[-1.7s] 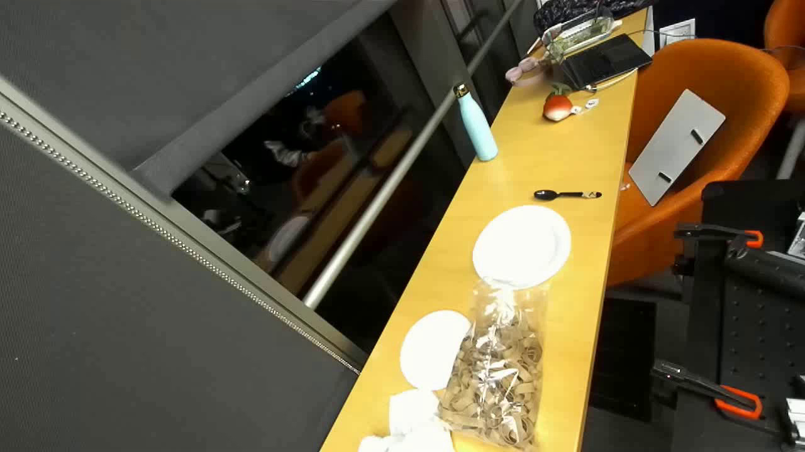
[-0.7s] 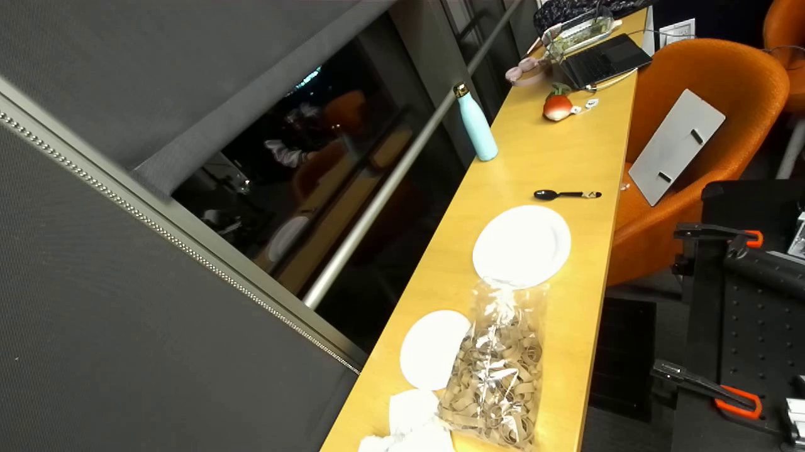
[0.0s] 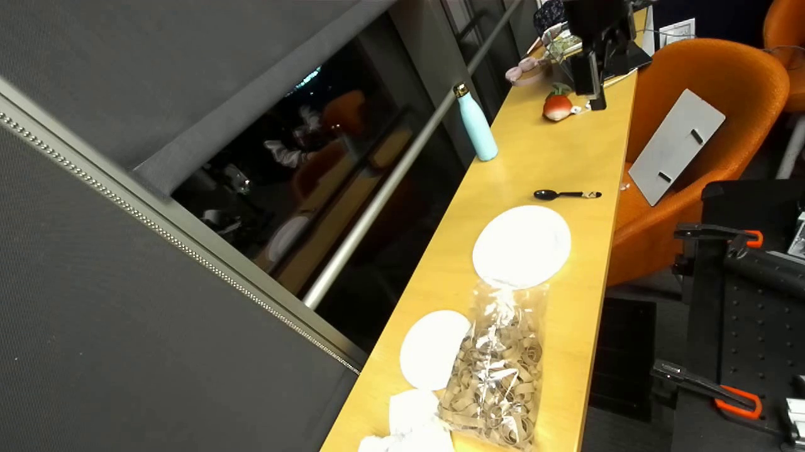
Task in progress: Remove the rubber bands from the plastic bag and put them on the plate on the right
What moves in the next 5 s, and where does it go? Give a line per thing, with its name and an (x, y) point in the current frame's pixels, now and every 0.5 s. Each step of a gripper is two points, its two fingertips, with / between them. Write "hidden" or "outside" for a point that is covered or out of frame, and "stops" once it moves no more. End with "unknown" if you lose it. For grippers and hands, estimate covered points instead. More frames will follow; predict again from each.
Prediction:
gripper: (623, 75)/(602, 108) (574, 157)/(566, 181) (540, 200)/(538, 218) (504, 239)/(504, 244) (495, 273)/(495, 273) (507, 299)/(507, 300) (524, 299)/(524, 299) (517, 293)/(518, 293) (494, 305)/(494, 306) (505, 319)/(506, 319) (497, 320)/(507, 328)

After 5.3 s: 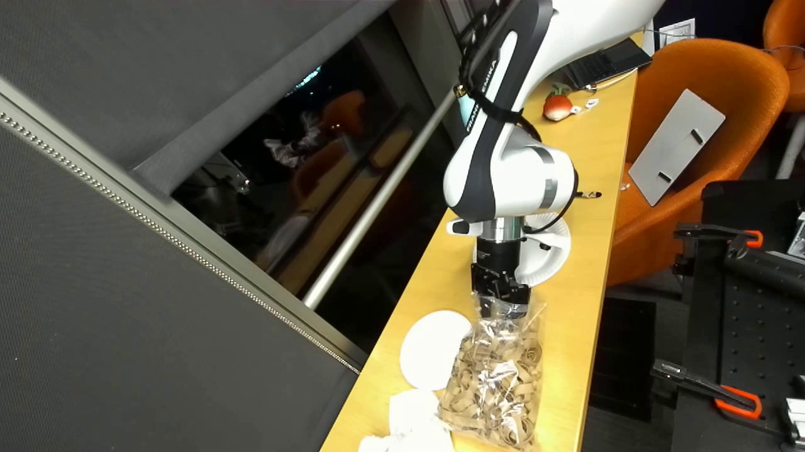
larger clump of tan rubber bands: (511, 338) (511, 339) (511, 341) (511, 340) (511, 336) (527, 319) (542, 301) (550, 268) (558, 236) (555, 222) (539, 228)
gripper: (486, 318)/(506, 334) (484, 324)/(512, 343) (491, 334)/(520, 352) (501, 341)/(516, 351) (507, 343)/(509, 345) (520, 328)/(523, 330) (534, 298)/(536, 301) (532, 273)/(534, 276) (558, 237)/(560, 240) (556, 196)/(557, 199) (528, 204)/(529, 207)

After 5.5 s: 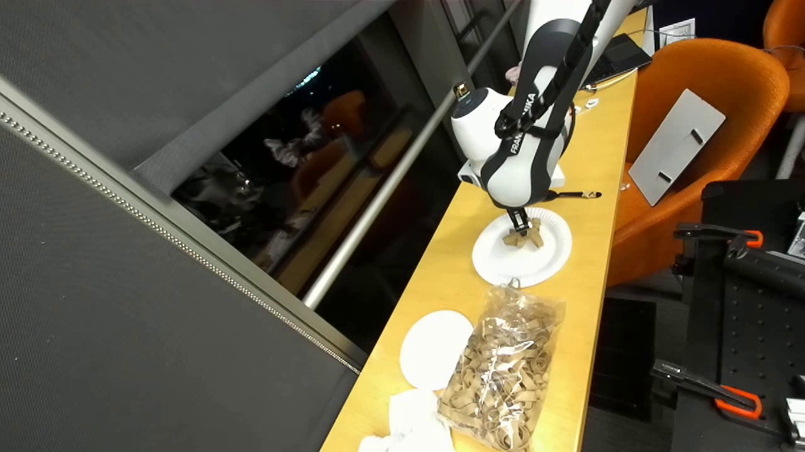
gripper: (525, 230)/(526, 233) (524, 228)/(529, 242) (511, 214)/(521, 241) (509, 217)/(517, 247) (527, 243)/(530, 260) (533, 252)/(533, 253) (525, 268)/(525, 268) (521, 275)/(521, 275) (511, 295)/(511, 296) (504, 315)/(504, 315) (501, 327)/(501, 327)

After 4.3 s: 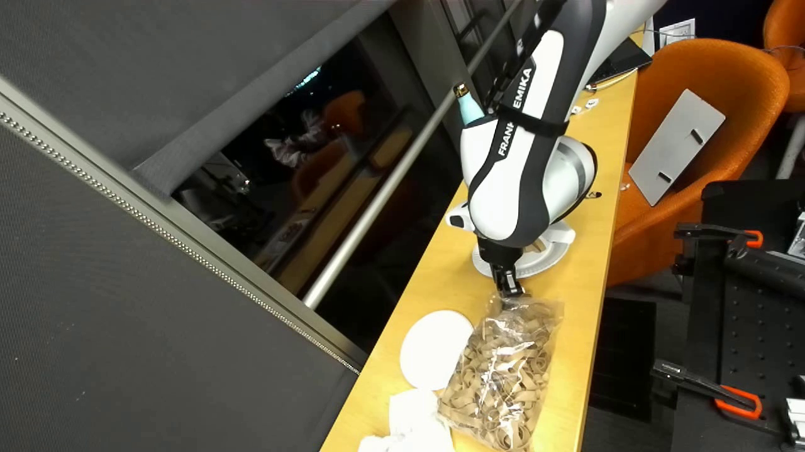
smaller clump of tan rubber bands: (512, 347) (512, 347) (512, 347) (509, 348) (509, 349) (509, 350) (509, 348) (509, 342) (513, 334) (518, 320) (518, 282)
gripper: (506, 307)/(507, 307) (499, 324)/(500, 324) (505, 334)/(505, 335) (495, 334)/(501, 345) (493, 327)/(508, 353) (498, 337)/(510, 359) (503, 348)/(506, 353) (505, 346)/(505, 348) (513, 338)/(513, 339) (522, 325)/(522, 326) (527, 286)/(527, 287)

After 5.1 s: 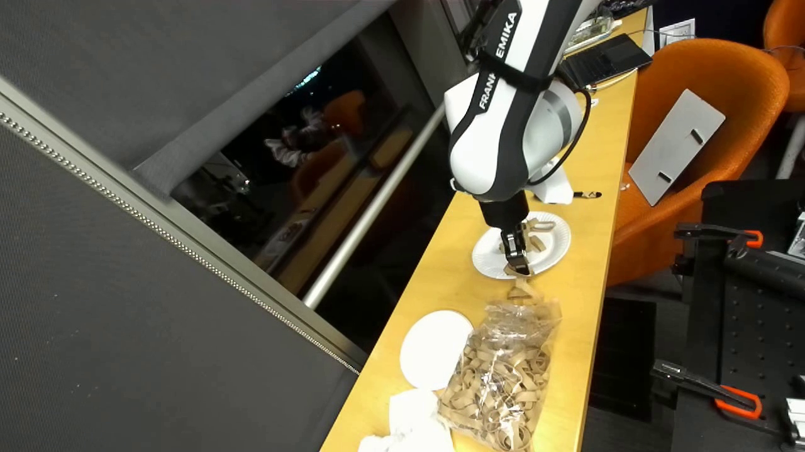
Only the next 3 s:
smaller clump of tan rubber bands: (518, 272) (535, 242) (539, 226) (532, 223) (527, 228) stops
gripper: (523, 273)/(524, 274) (537, 239)/(537, 241) (549, 212)/(549, 214) (538, 213)/(538, 214) (530, 222)/(530, 223) (521, 224)/(520, 239) (519, 218)/(518, 246)

